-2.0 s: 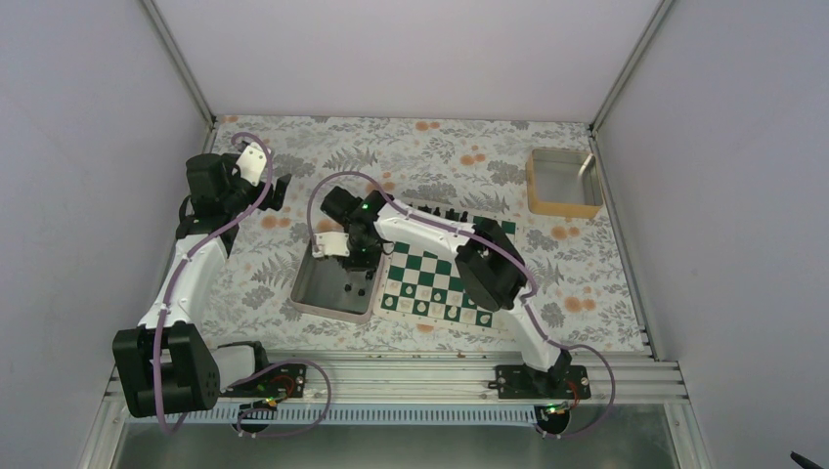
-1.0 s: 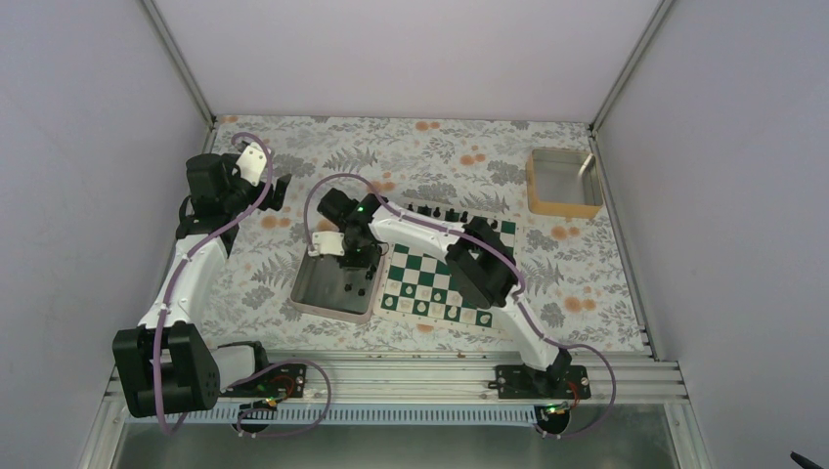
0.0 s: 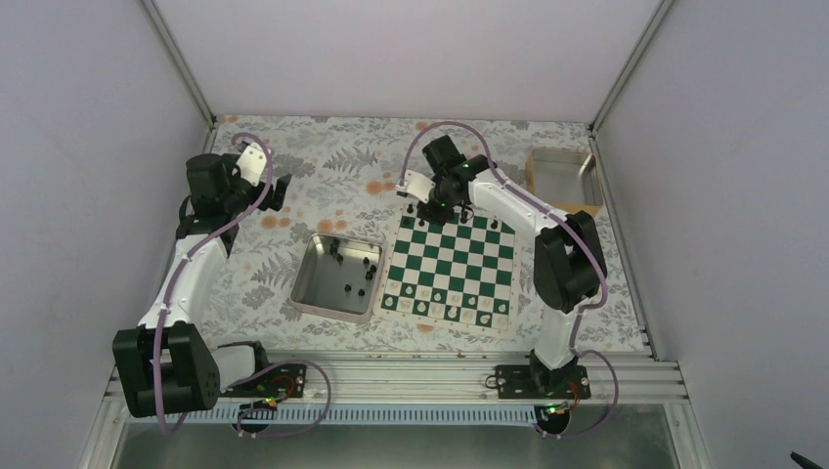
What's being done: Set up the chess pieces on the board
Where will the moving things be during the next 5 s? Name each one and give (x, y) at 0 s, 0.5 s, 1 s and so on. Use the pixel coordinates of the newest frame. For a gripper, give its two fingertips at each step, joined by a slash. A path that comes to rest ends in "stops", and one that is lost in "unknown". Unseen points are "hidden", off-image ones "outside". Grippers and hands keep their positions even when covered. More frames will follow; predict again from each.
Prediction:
robot's right gripper: (420, 214)/(421, 213) (430, 222)/(431, 220) (434, 226)/(435, 224) (434, 227)/(435, 226) (434, 227)/(436, 224) (433, 215)/(436, 209) (360, 224)/(362, 214) (345, 264)/(345, 254) stops

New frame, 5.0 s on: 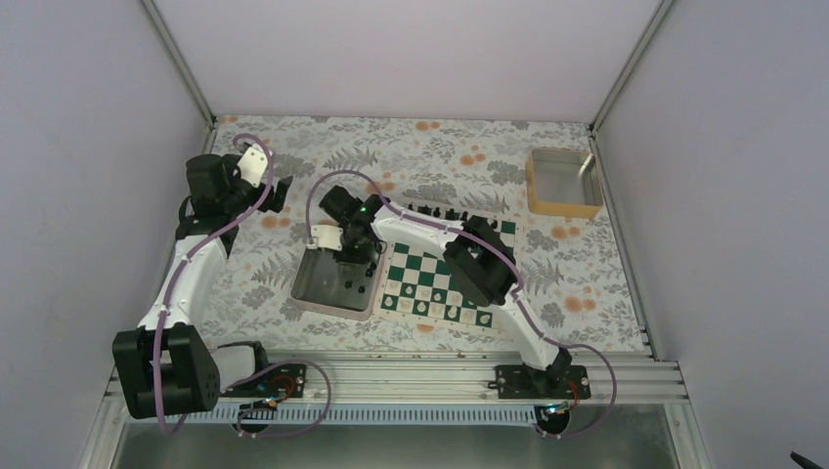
robot's right gripper: (340, 261)/(340, 254) (338, 257)/(339, 255) (377, 218)/(378, 216) (443, 226)/(444, 225) (450, 226)/(451, 224) (449, 229)/(451, 227) (449, 231)/(451, 229) (449, 231)/(452, 228) (449, 229)/(453, 224) (414, 196)/(418, 188) (357, 272)/(357, 262)

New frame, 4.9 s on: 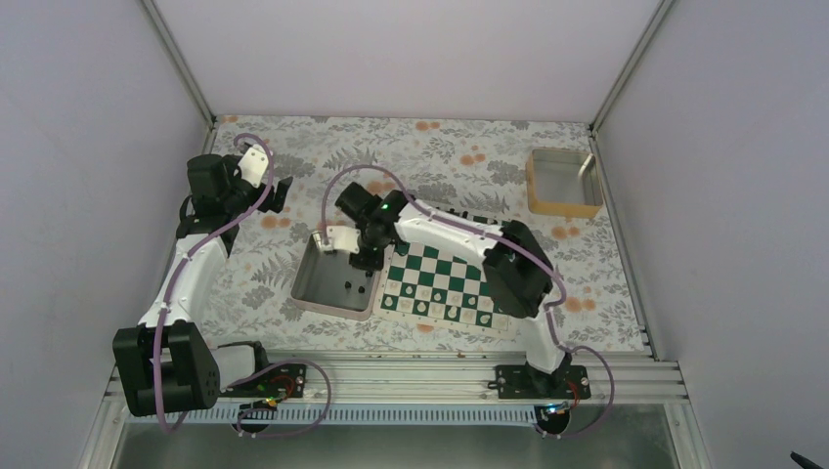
robot's right gripper: (356, 267)/(357, 257) (349, 287)/(349, 276) (347, 289)/(347, 276) (348, 289)/(348, 279) (349, 280)/(349, 278) (398, 211)/(398, 209) (465, 228)/(466, 227) stops

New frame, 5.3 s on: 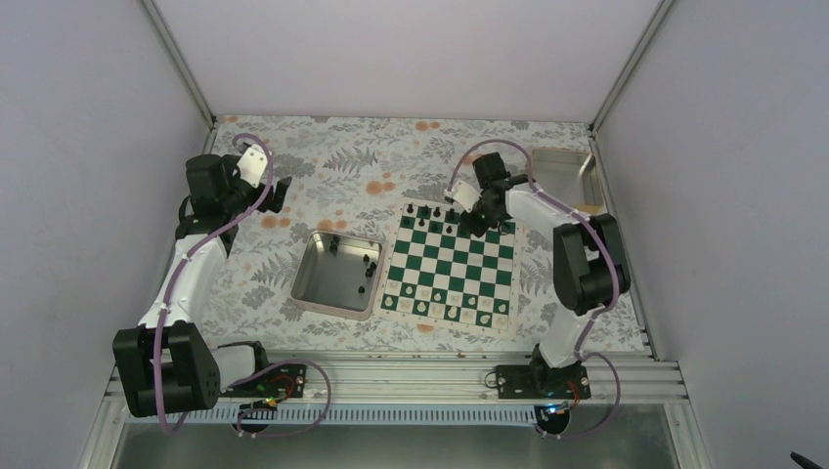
robot's left gripper: (252, 159)/(290, 179) (252, 159)/(290, 179) (252, 159)/(290, 179) (252, 159)/(290, 179) (252, 159)/(290, 179) (252, 159)/(290, 179) (251, 159)/(289, 178) (251, 159)/(289, 178) (249, 157)/(288, 178) (276, 161)/(302, 195) (304, 192)/(322, 228)
robot's right gripper: (463, 227)/(470, 219) (390, 231)/(393, 220) (356, 275)/(356, 263) (363, 269)/(363, 255) (367, 272)/(367, 258) (369, 275)/(369, 263) (370, 273)/(369, 268) (363, 267)/(363, 263) (370, 242)/(370, 239) (454, 219)/(455, 216) (490, 220)/(492, 218)

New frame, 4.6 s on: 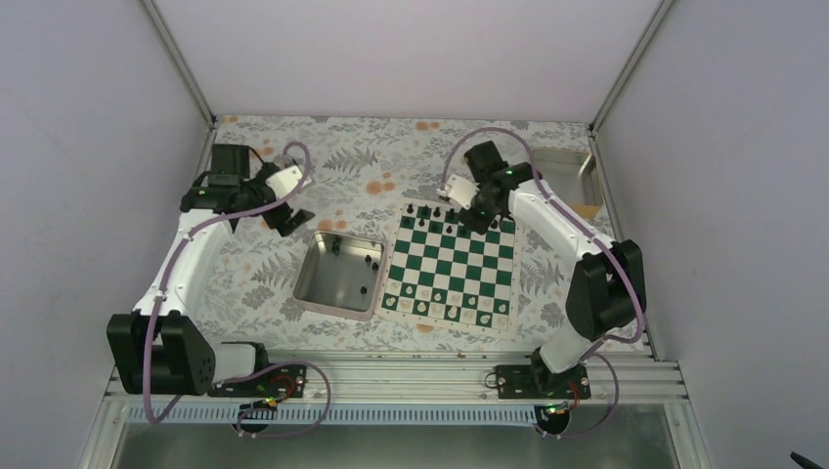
robot's left gripper: (291, 181)/(312, 215) (305, 194)/(323, 230) (305, 197)/(324, 232) (306, 199)/(325, 234) (308, 200)/(326, 235) (309, 200)/(327, 235) (309, 201)/(327, 236) (309, 201)/(327, 236) (312, 198)/(327, 233) (305, 191)/(319, 226) (313, 198)/(319, 231)
robot's right gripper: (468, 220)/(469, 218) (489, 223)/(491, 221) (482, 211)/(484, 209) (511, 208)/(514, 206) (517, 218)/(519, 216) (512, 224)/(514, 222) (509, 225)/(512, 222) (507, 223)/(514, 216) (492, 197)/(500, 186) stops

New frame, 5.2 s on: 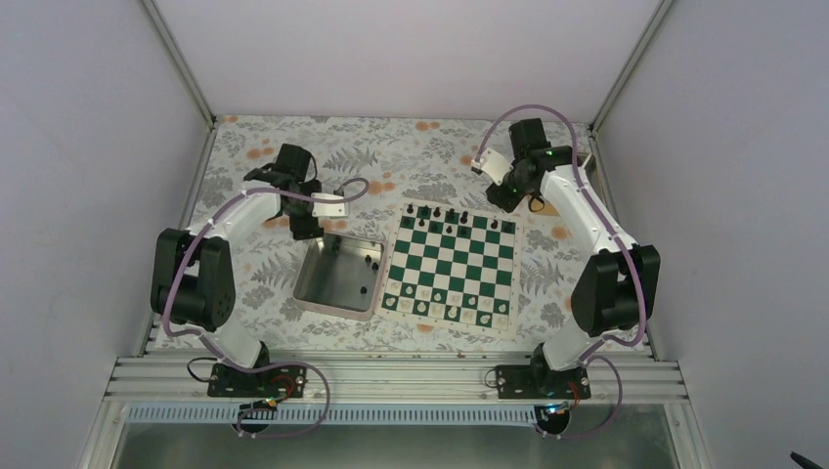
pink-sided metal tin: (341, 275) (341, 275) (339, 272) (337, 270) (339, 262) (332, 261) (327, 259) (328, 251) (330, 252) (332, 269) (329, 269)
robot's left gripper: (321, 202)/(322, 234) (323, 213)/(323, 238) (322, 219)/(322, 231) (320, 225)/(320, 229) (314, 225)/(314, 225) (305, 228)/(305, 228) (288, 231)/(289, 231) (284, 234)/(284, 234) (284, 240)/(284, 240) (283, 257)/(284, 258) (273, 250)/(281, 254)
robot's right gripper: (490, 200)/(497, 191) (490, 201)/(497, 192) (490, 200)/(497, 192) (490, 199)/(497, 190) (479, 191)/(486, 183) (471, 194)/(478, 185) (468, 191)/(474, 182) (461, 187)/(467, 178) stops

